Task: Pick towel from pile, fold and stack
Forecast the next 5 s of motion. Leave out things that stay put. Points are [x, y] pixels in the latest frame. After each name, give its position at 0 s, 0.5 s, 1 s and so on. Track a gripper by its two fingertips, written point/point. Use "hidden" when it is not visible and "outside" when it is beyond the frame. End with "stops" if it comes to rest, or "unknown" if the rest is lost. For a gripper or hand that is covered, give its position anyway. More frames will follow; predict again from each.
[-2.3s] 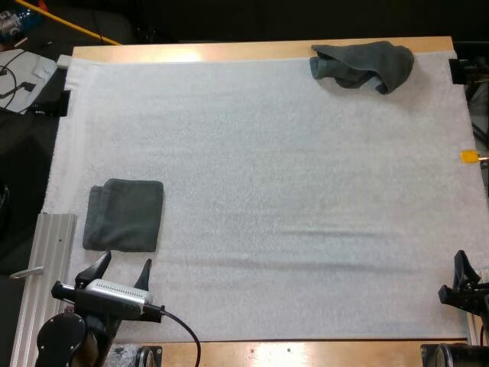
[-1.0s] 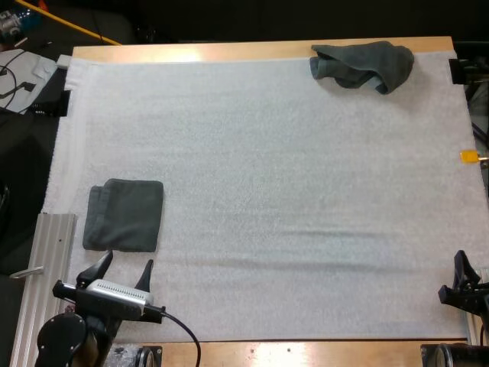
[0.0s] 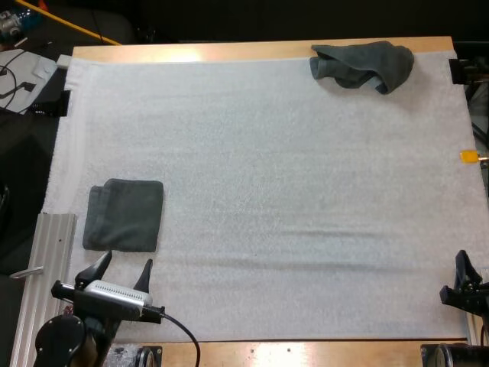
left gripper: [109, 252]/[151, 260] [122, 239]/[163, 254] [136, 226]/[175, 248] [144, 218]/[182, 243] stops
right gripper: [462, 251]/[487, 250] [457, 234]/[487, 231] [451, 218]/[487, 212] [434, 184]/[468, 176] [401, 122]/[416, 114] [369, 74]/[369, 65] [345, 79]/[346, 70] [338, 81]/[340, 72] [345, 79]/[346, 73] [345, 65]/[345, 60] [328, 85]/[327, 80]

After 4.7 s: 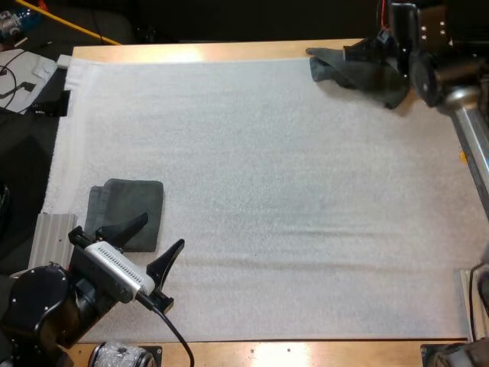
right gripper: [344, 56]/[344, 50] [318, 105]/[316, 99] [290, 161]/[287, 156] [271, 209]/[268, 204] [277, 208]/[274, 202] [294, 177]/[292, 172] [308, 155]/[307, 150] [320, 138]/[319, 134] [331, 122]/[331, 118] [339, 111]/[338, 107] [347, 101]/[346, 95]

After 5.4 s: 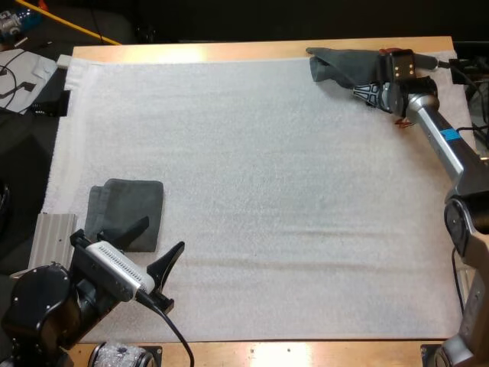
right gripper: [354, 92]/[352, 86] [353, 93]/[352, 89] [346, 88]/[346, 84] [340, 80]/[340, 75] [345, 84]/[344, 79] [351, 88]/[349, 83] [354, 92]/[353, 88] [354, 95]/[354, 92] [354, 93]/[354, 89] [355, 92]/[354, 87] [359, 92]/[359, 89]

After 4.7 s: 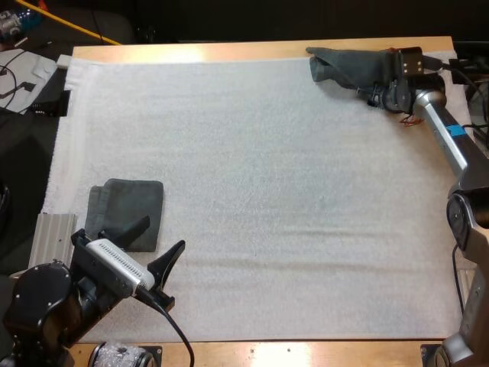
right gripper: [358, 92]/[357, 88] [361, 93]/[361, 89] [354, 88]/[354, 84] [343, 80]/[343, 75] [336, 83]/[336, 78] [337, 90]/[337, 86] [352, 83]/[350, 80] [353, 85]/[353, 82] [347, 75]/[347, 71] [343, 77]/[343, 73] [339, 83]/[339, 79]

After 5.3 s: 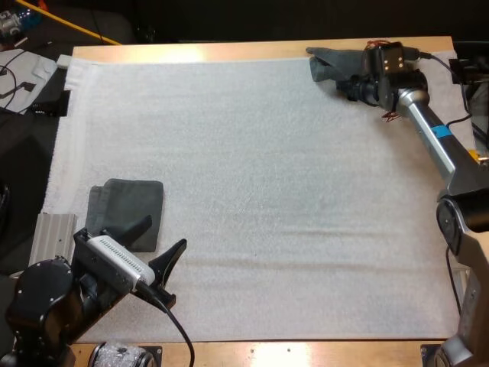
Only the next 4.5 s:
right gripper: [336, 86]/[336, 83] [332, 85]/[332, 81] [328, 83]/[328, 80] [321, 87]/[321, 83] [320, 93]/[320, 90] [321, 90]/[321, 86] [321, 81]/[321, 76] [322, 71]/[322, 67] [313, 86]/[313, 81] [305, 99]/[307, 94]

